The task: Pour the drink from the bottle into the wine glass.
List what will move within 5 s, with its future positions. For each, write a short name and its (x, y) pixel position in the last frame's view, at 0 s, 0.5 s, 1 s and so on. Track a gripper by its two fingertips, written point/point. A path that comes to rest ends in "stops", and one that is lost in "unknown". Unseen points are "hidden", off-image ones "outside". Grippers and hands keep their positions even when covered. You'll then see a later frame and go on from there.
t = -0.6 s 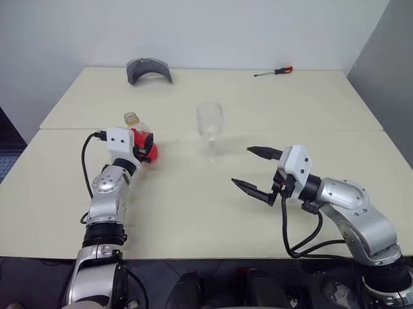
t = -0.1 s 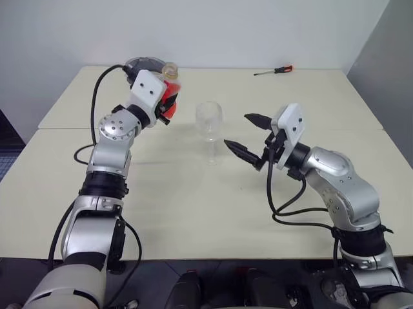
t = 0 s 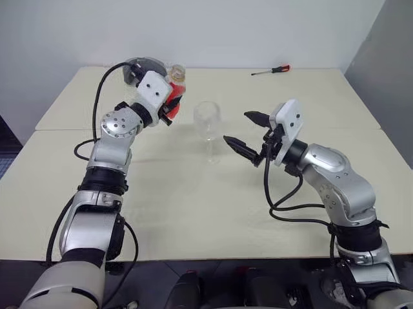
plastic bottle of red drink: (171, 95) (168, 93) (165, 91) (164, 87) (164, 86) (164, 86) (162, 82) (160, 79) (158, 78) (158, 77) (157, 75)
left gripper: (161, 85)/(182, 96) (164, 82)/(176, 98) (167, 79)/(170, 101) (170, 73)/(168, 97) (173, 73)/(168, 97) (176, 74)/(168, 97) (176, 69)/(166, 92) (176, 69)/(164, 90) (173, 69)/(161, 90) (173, 68)/(160, 89) (171, 66)/(159, 87)
right gripper: (244, 113)/(223, 136) (238, 110)/(217, 131) (232, 106)/(210, 126) (230, 106)/(208, 124) (230, 103)/(208, 123) (225, 102)/(203, 122) (224, 98)/(202, 117) stops

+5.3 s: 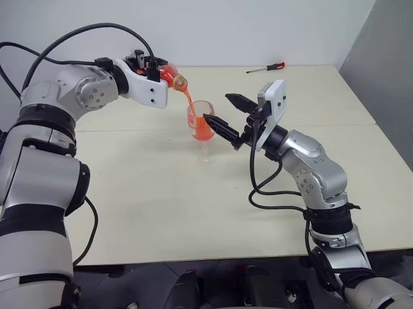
plastic bottle of red drink: (154, 71) (156, 68) (155, 67) (154, 67) (159, 66) (159, 65) (155, 45) (142, 94) (136, 133) (137, 140) (138, 140)
left gripper: (168, 62)/(156, 83) (168, 58)/(157, 80) (168, 57)/(157, 79) (168, 56)/(156, 79) (172, 57)/(162, 78) (160, 51)/(165, 73) (144, 35)/(168, 45) (128, 84)/(153, 87) (122, 124)/(144, 124) (123, 131)/(145, 132) (116, 131)/(153, 135)
right gripper: (225, 95)/(203, 114) (225, 95)/(203, 114) (225, 95)/(202, 114) (225, 95)/(202, 114) (226, 95)/(203, 115) (226, 96)/(204, 115) (229, 97)/(207, 117) (227, 128)/(210, 155) (227, 138)/(210, 165) (228, 135)/(209, 159) (229, 131)/(210, 156)

